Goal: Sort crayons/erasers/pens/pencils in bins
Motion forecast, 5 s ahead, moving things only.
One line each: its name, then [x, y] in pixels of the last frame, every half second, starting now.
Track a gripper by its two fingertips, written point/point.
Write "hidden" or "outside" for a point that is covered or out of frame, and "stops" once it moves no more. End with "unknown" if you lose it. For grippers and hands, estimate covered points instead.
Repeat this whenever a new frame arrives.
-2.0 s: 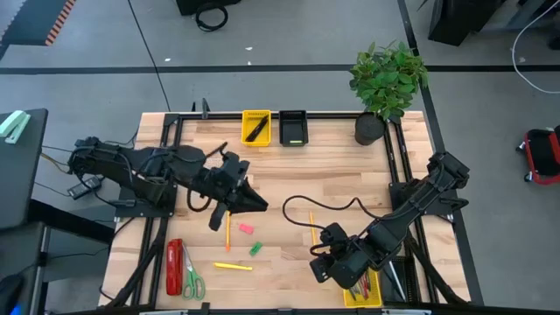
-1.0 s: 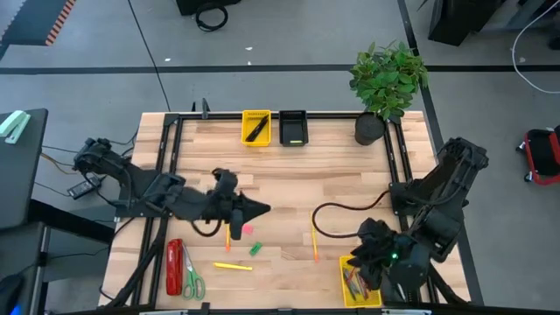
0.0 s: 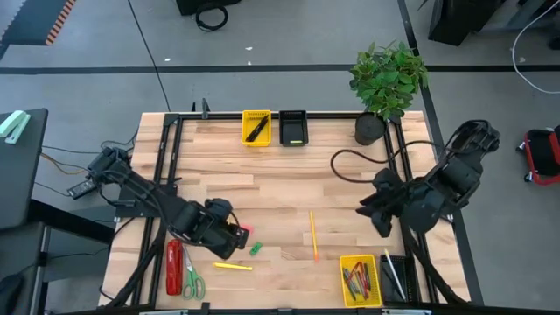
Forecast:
yellow pencil with pink cap: hidden hidden [228, 227] [228, 227] [227, 227] [229, 226] [247, 221] [270, 221] [284, 226] [299, 231] [307, 234]
robot's left gripper: [227, 230]/[236, 233] [224, 232]/[233, 233] [221, 233]/[231, 232] [220, 232]/[229, 232] [223, 231]/[230, 231] [224, 231]/[227, 231] [237, 228]/[239, 228] [265, 215]/[265, 215] [275, 200]/[276, 200] [267, 200]/[267, 200] [257, 202]/[257, 203]
robot's right gripper: [357, 211]/[360, 204] [367, 215]/[368, 207] [372, 223]/[372, 215] [370, 219]/[371, 211] [370, 215]/[371, 207] [371, 214]/[372, 206] [373, 212]/[374, 203] [380, 204]/[381, 195] [380, 195]/[382, 188] [346, 221]/[351, 215] [320, 245]/[326, 239]

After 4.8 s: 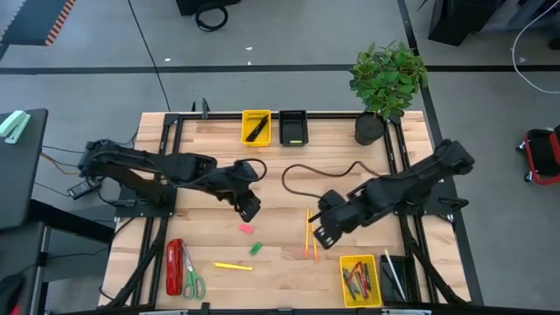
yellow pencil with pink cap: [307, 234] [306, 234] [306, 234] [305, 234] [305, 234] [305, 234] [303, 233] [294, 233] stops
yellow pencil with pink cap: [314, 236] [314, 236] [314, 236] [314, 236] [314, 236] [315, 236] [314, 236] [314, 236] [357, 249] [421, 273] [409, 274]
robot's left gripper: [260, 200]/[260, 201] [254, 214]/[255, 214] [258, 232]/[259, 232] [249, 239]/[248, 241] [218, 225]/[218, 225] [210, 219]/[210, 219] stops
robot's right gripper: [327, 234]/[333, 229] [317, 257]/[322, 251] [311, 257]/[316, 251] [314, 260]/[320, 255] [313, 258]/[319, 256] [315, 255]/[320, 253] [314, 249]/[316, 248] [313, 254]/[314, 253] [362, 261]/[362, 261] [441, 278]/[441, 277] [420, 275]/[420, 275]

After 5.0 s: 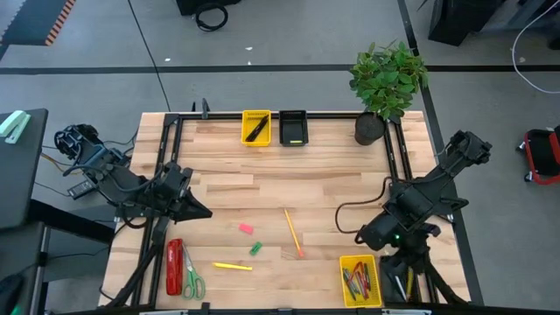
yellow pencil with pink cap: [410, 274] [397, 275] stops
robot's left gripper: [212, 215]/[212, 216] [212, 215]/[212, 216] [217, 197]/[217, 199] [213, 210]/[213, 211] [202, 219]/[202, 221] [198, 217]/[198, 220] [236, 222]/[235, 229] [245, 215]/[241, 225] [247, 219]/[243, 231] stops
robot's right gripper: [423, 276]/[423, 276] [401, 266]/[402, 265] [349, 246]/[350, 245] [307, 253]/[310, 251] [289, 250]/[292, 249] [276, 246]/[279, 244] [313, 217]/[314, 214] [329, 202]/[330, 199] [334, 203]/[336, 200] [335, 199]/[338, 196] [335, 198]/[338, 195]

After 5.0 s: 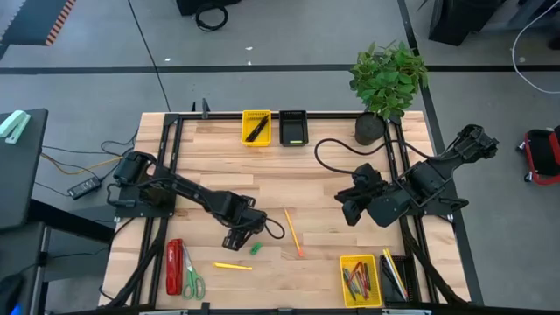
pink eraser: hidden hidden hidden hidden [269, 194] [279, 164] [289, 134] stops
robot's left gripper: [248, 222]/[245, 234] [246, 221]/[243, 232] [248, 223]/[246, 230] [250, 223]/[249, 226] [280, 179]/[281, 182] [294, 123]/[295, 126] [291, 126]/[292, 128] [289, 127]/[292, 133] [281, 130]/[286, 138] [267, 174]/[269, 180] [268, 211]/[269, 216]
robot's right gripper: [335, 197]/[338, 195] [335, 196]/[338, 193] [334, 193]/[337, 191] [336, 203]/[339, 201] [344, 200]/[346, 197] [349, 149]/[352, 147] [347, 142]/[350, 141] [345, 144]/[348, 143] [342, 166]/[345, 164] [349, 190]/[350, 188] [363, 202]/[364, 198]

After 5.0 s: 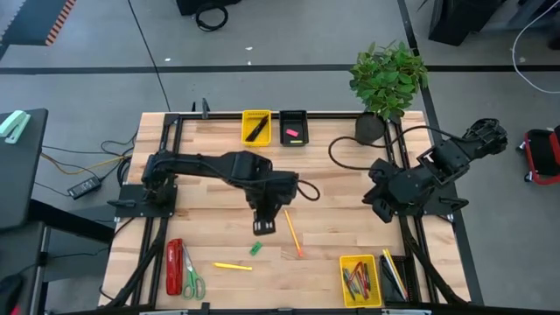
robot's left gripper: [268, 211]/[269, 216] [261, 221]/[263, 226] [261, 258]/[264, 261] [249, 238]/[258, 243] [251, 246]/[261, 253] [250, 247]/[259, 254] [252, 244]/[258, 249] [263, 241]/[266, 244] [287, 186]/[290, 189] [294, 118]/[298, 120] [294, 127]/[298, 130]
robot's right gripper: [363, 202]/[364, 198] [360, 198]/[362, 195] [362, 202]/[363, 198] [363, 205]/[364, 200] [366, 208]/[367, 203] [367, 208]/[367, 203] [367, 208]/[367, 203] [365, 204]/[366, 199] [379, 217]/[379, 213] [379, 217]/[379, 212] [372, 207]/[374, 204]

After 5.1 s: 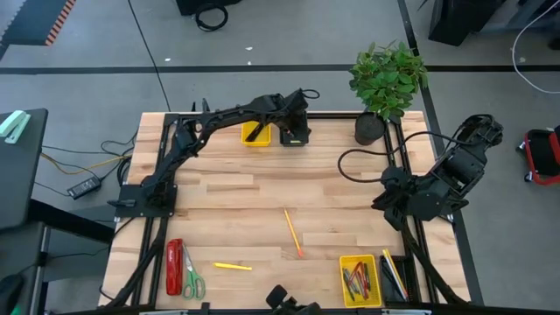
robot's left gripper: [292, 127]/[297, 130] [285, 126]/[293, 132] [288, 154]/[292, 162] [293, 215]/[297, 223] [236, 202]/[239, 208] [229, 221]/[229, 228] [245, 215]/[244, 219] [257, 178]/[258, 179] [257, 190]/[257, 192] [253, 204]/[252, 205] [252, 207]/[252, 208]
robot's right gripper: [372, 207]/[374, 203] [372, 207]/[373, 203] [361, 196]/[363, 192] [333, 239]/[336, 232] [304, 248]/[311, 240] [287, 243]/[297, 239] [290, 242]/[300, 238] [296, 243]/[304, 236] [290, 241]/[300, 236] [291, 247]/[300, 243] [296, 244]/[302, 241]

